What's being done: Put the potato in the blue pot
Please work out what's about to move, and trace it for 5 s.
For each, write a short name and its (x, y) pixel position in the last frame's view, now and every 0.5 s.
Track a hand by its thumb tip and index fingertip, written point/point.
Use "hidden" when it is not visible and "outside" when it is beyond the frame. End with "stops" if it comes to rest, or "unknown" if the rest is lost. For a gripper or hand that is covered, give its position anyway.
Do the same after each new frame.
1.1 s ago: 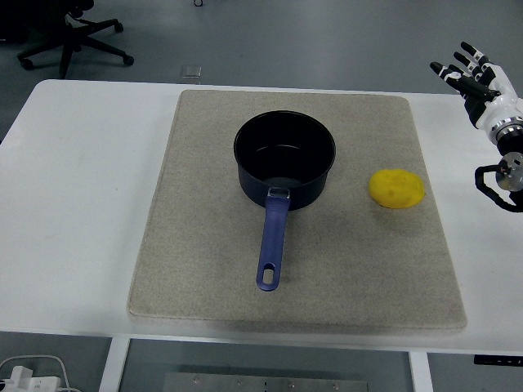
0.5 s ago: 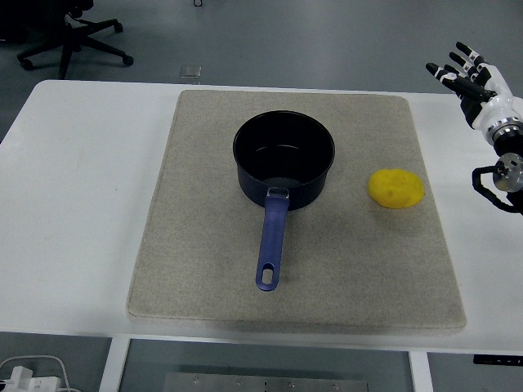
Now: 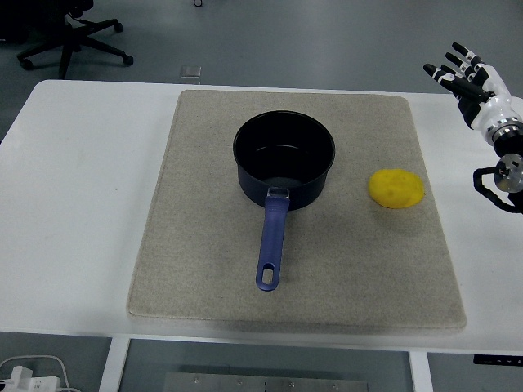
yellow potato: (396, 189) (396, 189) (396, 189) (396, 189) (396, 189) (396, 189) (396, 189) (395, 188) (396, 183) (398, 166) (434, 96)
white and black robot hand: (424, 66)/(454, 44) (425, 64)/(454, 42) (425, 81)/(451, 46) (405, 125)/(409, 68) (399, 188)/(377, 131) (399, 203)/(375, 150) (399, 208)/(376, 158) (402, 208)/(383, 168) (401, 203)/(386, 163) (404, 186)/(388, 145) (438, 120)/(427, 73)

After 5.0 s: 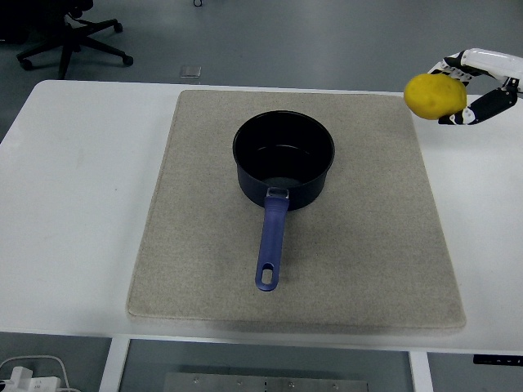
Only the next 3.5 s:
yellow potato: (435, 96) (382, 93) (300, 104) (271, 120) (263, 157) (276, 158) stops
white and black robot hand: (439, 121)/(427, 73) (388, 118)/(372, 70) (312, 126)/(287, 80) (289, 136)/(258, 93) (289, 142)/(254, 95) (315, 122)/(279, 65) (364, 67)/(375, 12) (411, 34)/(438, 3)

